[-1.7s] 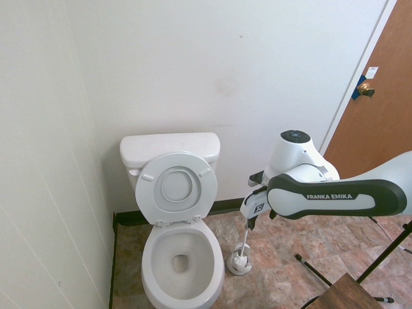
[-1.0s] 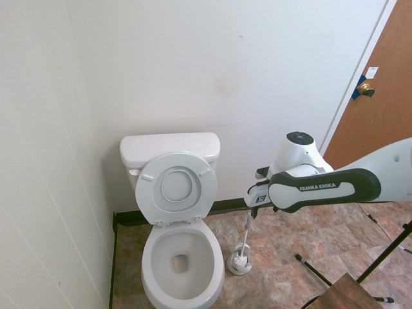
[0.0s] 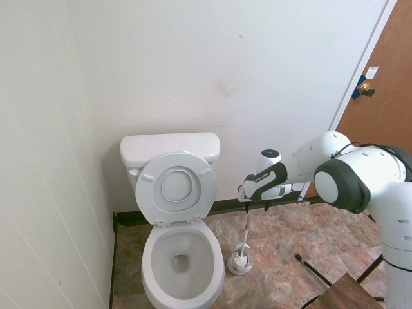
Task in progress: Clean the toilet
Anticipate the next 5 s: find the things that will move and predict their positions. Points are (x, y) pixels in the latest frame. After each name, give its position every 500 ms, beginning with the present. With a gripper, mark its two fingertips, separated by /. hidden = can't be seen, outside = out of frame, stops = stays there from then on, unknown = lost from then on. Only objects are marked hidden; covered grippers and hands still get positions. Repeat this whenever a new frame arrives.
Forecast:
white toilet brush: (243, 248) (243, 248) (243, 248) (243, 248) (243, 248) (243, 248) (245, 247) (247, 249) (248, 245) (251, 230) (240, 214)
robot gripper: (247, 214)/(265, 212) (244, 221)/(261, 219) (240, 225)/(257, 223) (240, 225)/(254, 224) (242, 225)/(251, 224) (244, 224)/(249, 223) (247, 223)/(251, 222) (251, 227)/(255, 226) (254, 225)/(260, 224) (260, 211)/(265, 210) (249, 191)/(256, 189)

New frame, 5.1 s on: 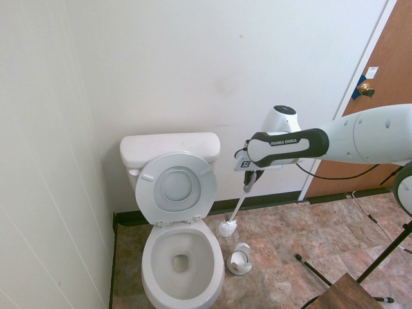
white toilet brush: (236, 210) (223, 220) (209, 230) (194, 237) (180, 237) (177, 243) (172, 248) (170, 254) (176, 264) (192, 263) (205, 248)
robot gripper: (245, 185)/(252, 183) (230, 195)/(237, 194) (215, 205)/(222, 204) (197, 214)/(205, 213) (180, 220)/(187, 218) (175, 227)/(182, 226) (170, 233)/(176, 231) (168, 241)/(174, 238) (174, 250)/(181, 248) (193, 248)/(199, 245) (210, 229)/(216, 227)

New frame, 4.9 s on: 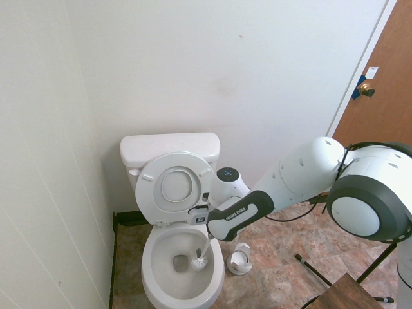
white toilet brush: (206, 248) (197, 245) (188, 243) (175, 246) (181, 236) (205, 210) (237, 200) (252, 203) (257, 209) (261, 223) (259, 237)
robot gripper: (212, 230)/(218, 228) (200, 225)/(206, 224) (188, 222)/(194, 221) (176, 226)/(182, 224) (181, 218)/(187, 216) (209, 188)/(216, 187) (242, 180)/(249, 179) (257, 183)/(263, 182) (262, 191)/(267, 190) (266, 205)/(271, 204) (263, 217)/(268, 216)

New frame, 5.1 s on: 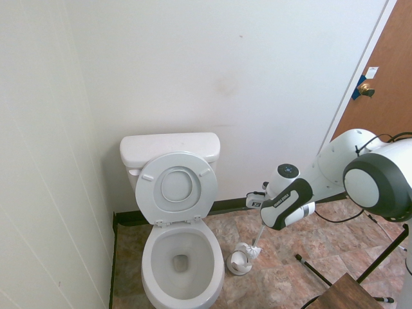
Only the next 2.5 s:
white toilet brush: (258, 239) (254, 243) (249, 248) (246, 251) (244, 251) (242, 250)
robot gripper: (263, 219)/(268, 218) (258, 223)/(263, 222) (253, 228)/(259, 227) (249, 231)/(254, 229) (246, 228)/(251, 227) (244, 226)/(249, 225)

